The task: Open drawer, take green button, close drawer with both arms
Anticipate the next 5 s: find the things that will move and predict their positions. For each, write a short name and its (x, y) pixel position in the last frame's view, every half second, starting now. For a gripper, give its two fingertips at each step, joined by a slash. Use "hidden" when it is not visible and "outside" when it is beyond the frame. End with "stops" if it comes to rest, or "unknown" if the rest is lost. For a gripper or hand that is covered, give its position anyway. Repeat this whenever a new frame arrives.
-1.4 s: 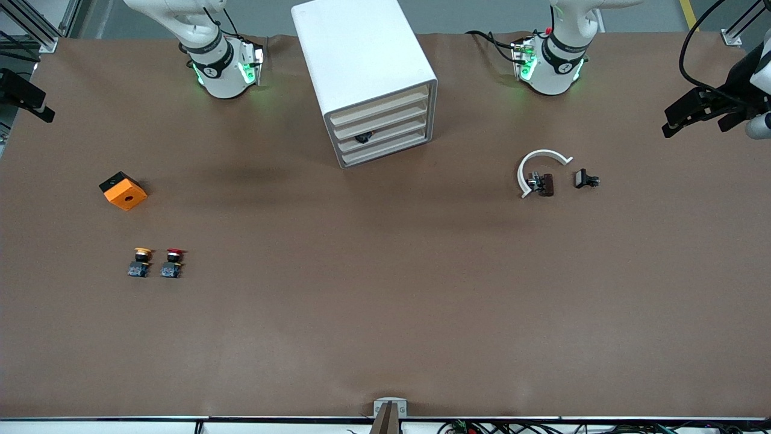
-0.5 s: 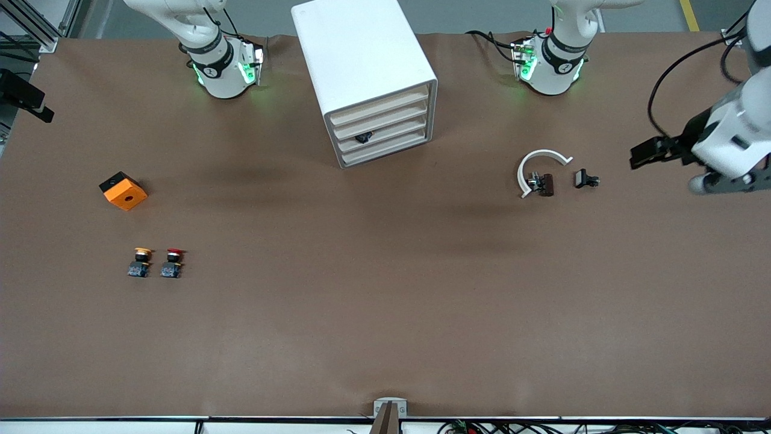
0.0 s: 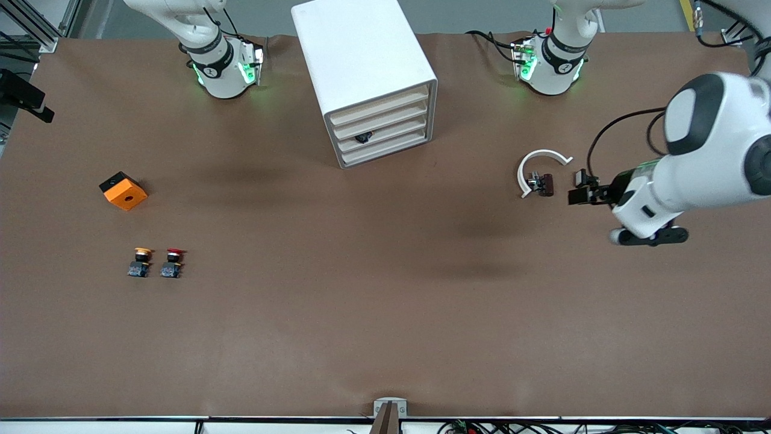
green push button: (366, 133) (366, 133) (366, 133) (366, 133) (366, 133) (366, 133) (366, 133) (366, 133) (368, 136) (369, 139) (374, 148)
white drawer: (372, 106) (372, 106) (372, 106) (372, 106) (372, 106) (372, 106) (372, 106) (372, 106) (374, 110) (375, 115) (379, 125)
robot's left gripper: (569, 201)/(608, 199) (496, 218)/(530, 207) (451, 210)/(475, 188) (422, 197)/(429, 167) (405, 180)/(407, 154) (392, 161)/(393, 143) (389, 145)/(388, 132) (388, 138)/(388, 129) (387, 134)/(386, 131) (387, 136)/(387, 133) (394, 154)/(393, 151)

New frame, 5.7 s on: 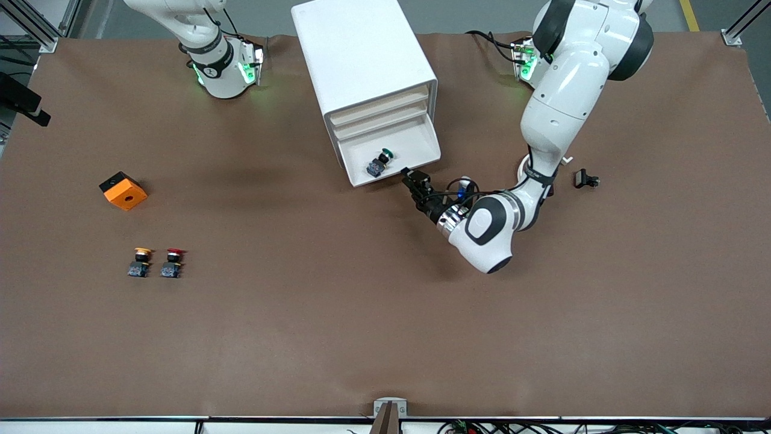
robot's left gripper: (403, 176)/(402, 169) (414, 212)/(414, 188) (469, 245)/(477, 213) (519, 256)/(528, 219) (574, 251)/(598, 218) (625, 225)/(664, 206) (656, 193)/(702, 180) (635, 156)/(683, 147) (622, 168)/(668, 159) (620, 170)/(665, 162) (633, 157)/(681, 153)
robot's right gripper: outside/(46, 122) outside/(46, 122) (7, 129)/(57, 133) (53, 168)/(97, 171) (79, 169)/(120, 177) (169, 148)/(208, 166) (274, 138)/(309, 155) (332, 133)/(362, 151) (362, 143)/(389, 161) (367, 149)/(393, 166) (364, 156)/(390, 173)

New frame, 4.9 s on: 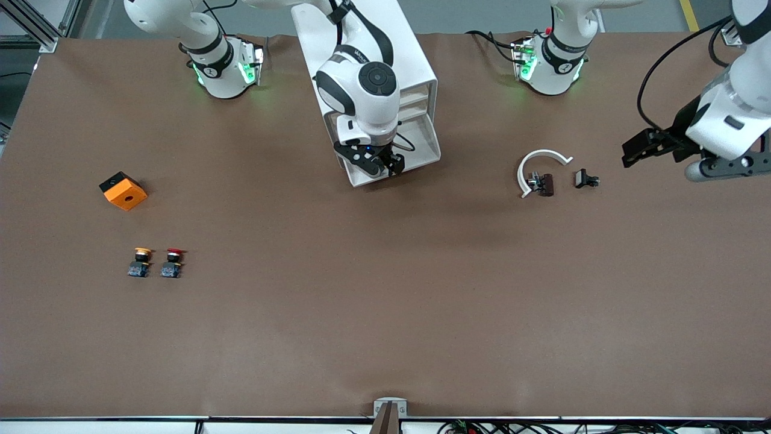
green push button: (379, 162) hidden hidden hidden hidden hidden (375, 175) (281, 212) (221, 247) (206, 266) (208, 268)
white drawer: (385, 141) (385, 141) (385, 141) (385, 141) (386, 142) (387, 143) (387, 144) (387, 144) (387, 145) (380, 128) (375, 116)
robot's left gripper: (627, 163)/(673, 158) (647, 144)/(696, 142) (631, 159)/(677, 155) (603, 175)/(647, 169) (560, 204)/(599, 199) (500, 218)/(536, 210) (459, 217)/(492, 206) (416, 207)/(447, 197) (399, 193)/(429, 186) (385, 170)/(414, 163) (374, 149)/(402, 141)
robot's right gripper: (364, 155)/(390, 172) (363, 158)/(389, 175) (364, 160)/(389, 177) (369, 165)/(384, 175) (371, 166)/(382, 174) (372, 167)/(384, 175) (354, 174)/(367, 182) (271, 217)/(287, 222) (196, 261)/(211, 263) (196, 277)/(211, 279) (192, 280)/(206, 281)

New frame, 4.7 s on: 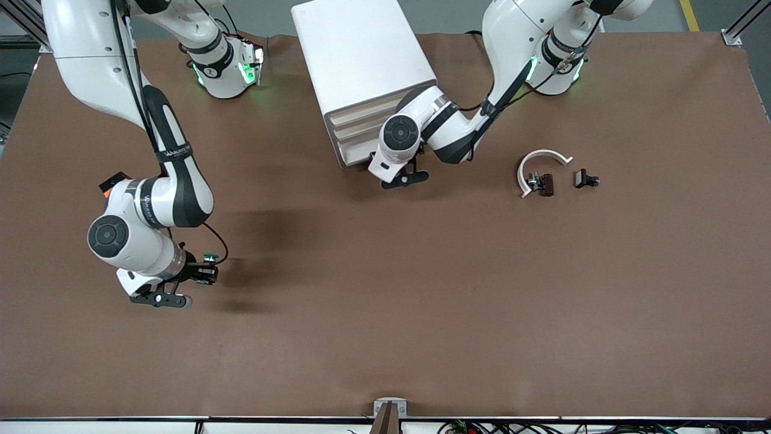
robot's left gripper: (380, 160)/(409, 153) (372, 147)/(400, 137) (379, 173)/(406, 160) (434, 240)/(460, 221) (510, 267)/(540, 248) (572, 243)/(610, 225) (661, 204)/(709, 196) (669, 163)/(721, 158) (657, 143)/(707, 139) (640, 133)/(690, 130) (645, 128)/(694, 124)
robot's right gripper: (197, 278)/(211, 279) (192, 278)/(206, 279) (194, 275)/(208, 275) (196, 273)/(209, 273) (183, 276)/(212, 277) (145, 275)/(180, 275) (99, 255)/(140, 254) (63, 242)/(111, 241) (31, 199)/(83, 199) outside/(38, 160) (13, 151)/(67, 149)

